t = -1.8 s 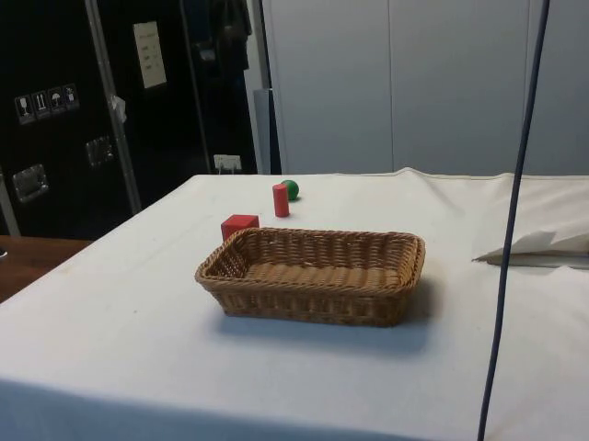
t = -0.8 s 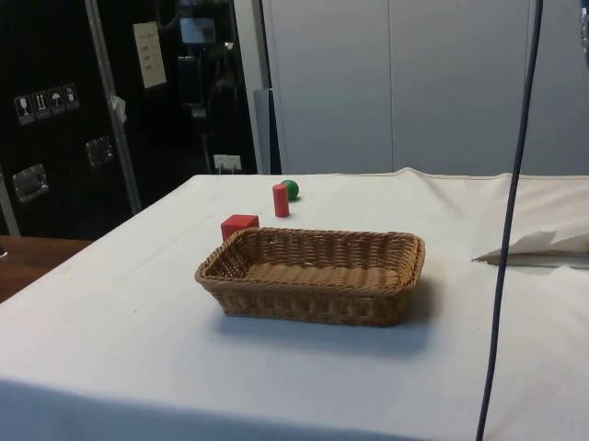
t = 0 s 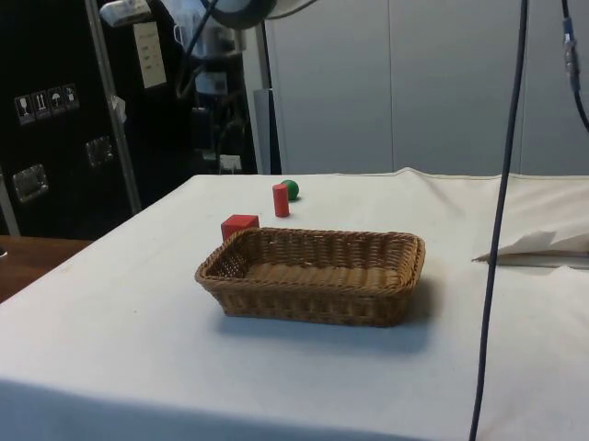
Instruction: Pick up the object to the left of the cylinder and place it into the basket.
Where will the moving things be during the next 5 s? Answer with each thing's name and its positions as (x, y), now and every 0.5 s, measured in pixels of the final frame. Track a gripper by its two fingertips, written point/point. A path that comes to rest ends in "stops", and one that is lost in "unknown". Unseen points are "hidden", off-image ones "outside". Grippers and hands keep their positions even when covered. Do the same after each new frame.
red cube: (240, 232) (240, 232) (240, 232) (240, 232) (240, 232) (240, 232) (240, 228) (240, 223) (240, 212) (241, 193) (241, 174)
black robot gripper: (212, 172)/(236, 152) (217, 190)/(240, 169) (222, 207)/(244, 184) (223, 220)/(245, 196) (225, 230)/(246, 206) (228, 240)/(248, 214) (231, 240)/(248, 216) (234, 233)/(247, 212) (236, 222)/(247, 203) (237, 202)/(248, 185) (237, 183)/(248, 166)

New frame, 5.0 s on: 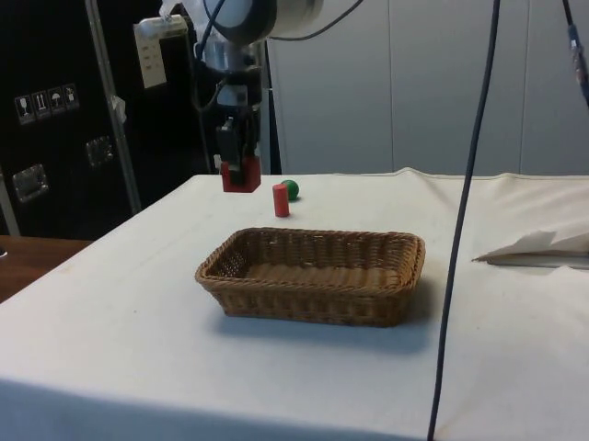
red cube: (241, 174) (250, 177) (259, 184) (274, 202) (291, 224) (301, 240) (308, 255) (310, 263) stops
black robot gripper: (237, 183)/(248, 166) (245, 186)/(255, 169) (256, 194)/(265, 177) (273, 213)/(280, 194) (291, 235)/(296, 214) (301, 252)/(304, 229) (308, 268)/(311, 244) (308, 274)/(314, 246) (302, 263)/(312, 232) (289, 234)/(302, 206) (273, 208)/(290, 183)

